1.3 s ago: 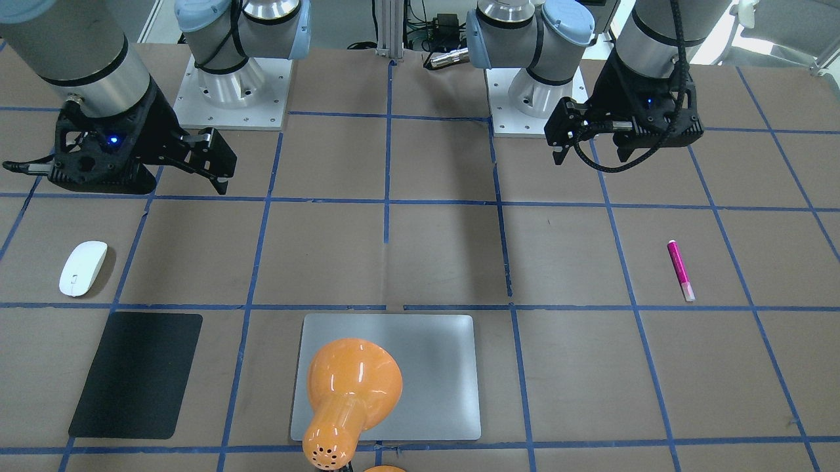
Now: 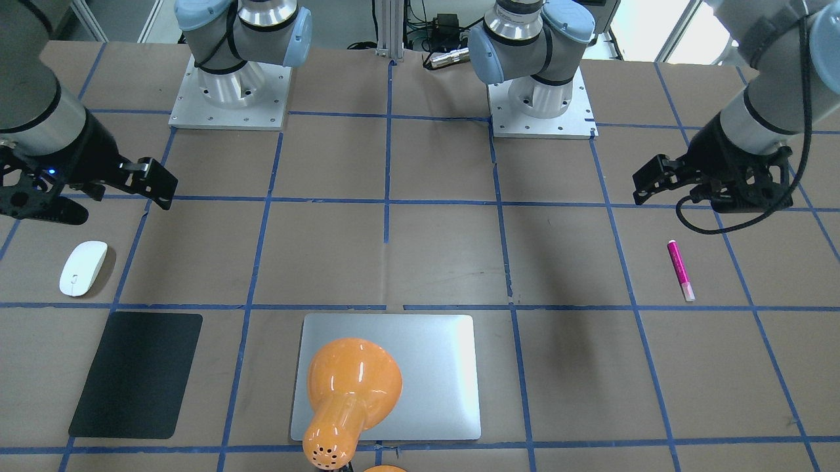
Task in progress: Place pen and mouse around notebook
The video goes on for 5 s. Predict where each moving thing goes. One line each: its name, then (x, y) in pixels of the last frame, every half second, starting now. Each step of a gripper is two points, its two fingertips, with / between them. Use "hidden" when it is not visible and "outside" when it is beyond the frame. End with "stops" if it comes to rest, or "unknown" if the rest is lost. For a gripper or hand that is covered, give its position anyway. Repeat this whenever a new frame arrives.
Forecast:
white computer mouse: (83, 267) (83, 267) (83, 267) (83, 267) (83, 267) (81, 271) (73, 290) (67, 309) (111, 348) (140, 370) (144, 370)
robot's left gripper: (689, 200)/(638, 202) (717, 235)/(673, 237) (724, 251)/(682, 252) (717, 260)/(676, 261) (707, 263)/(668, 266) (706, 269)/(666, 272) (698, 274)/(672, 276) (694, 276)/(671, 278) (685, 276)/(676, 277) (691, 273)/(684, 274) (715, 276)/(708, 277)
robot's right gripper: (166, 204)/(104, 196) (98, 234)/(42, 230) (101, 249)/(53, 244) (98, 263)/(51, 257) (99, 272)/(52, 267) (104, 275)/(60, 270) (91, 280)/(59, 277) (89, 317)/(53, 316) (146, 373)/(110, 371) (159, 376)/(125, 374) (163, 376)/(127, 373)

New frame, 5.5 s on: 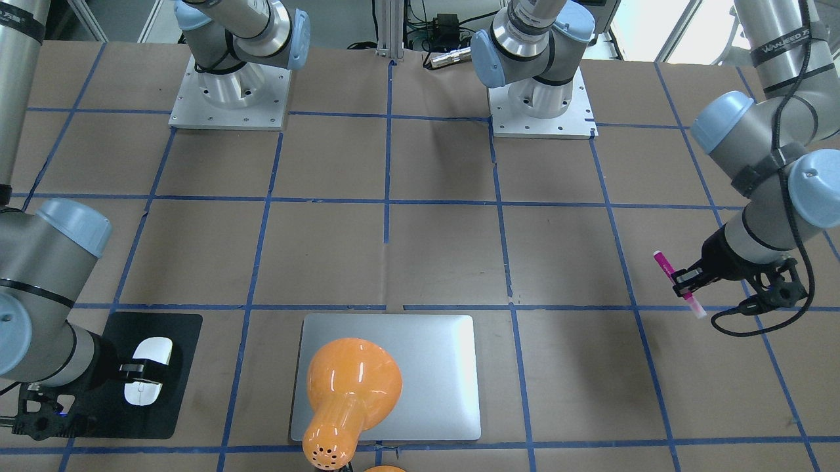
pink pen: (680, 285) (602, 283) (523, 281) (455, 280) (421, 274) (395, 267) (391, 265) (389, 264) (388, 265) stops
robot's left gripper: (684, 289)/(676, 292) (615, 293)/(608, 297) (529, 289)/(523, 294) (463, 280)/(459, 286) (421, 278)/(418, 285) (401, 266)/(399, 273) (398, 263)/(397, 271) (398, 263)/(396, 271) (396, 259)/(393, 271) (397, 257)/(392, 275) (445, 256)/(421, 293)
robot's right gripper: (157, 376)/(101, 372) (170, 320)/(105, 319) (228, 209)/(157, 207) (239, 193)/(169, 192) (236, 203)/(166, 203) (228, 204)/(159, 203) stops

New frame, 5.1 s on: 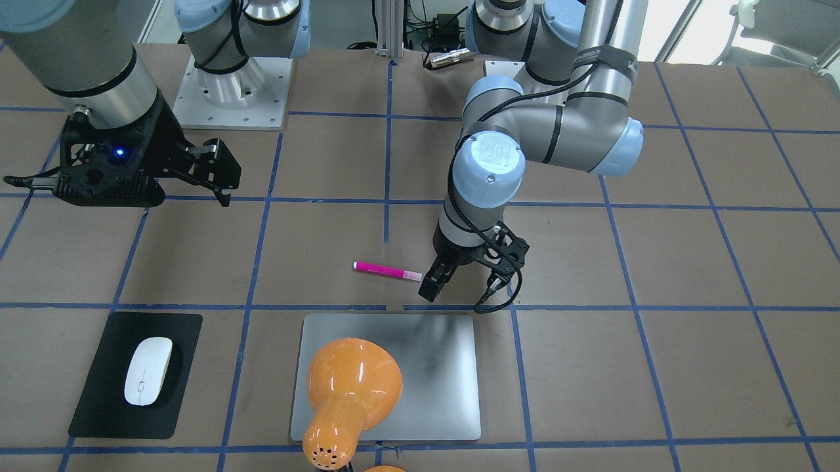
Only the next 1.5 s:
robot's left gripper: (454, 258)/(430, 294) (521, 260)/(487, 291) (586, 246)/(537, 263) (599, 212)/(543, 217)

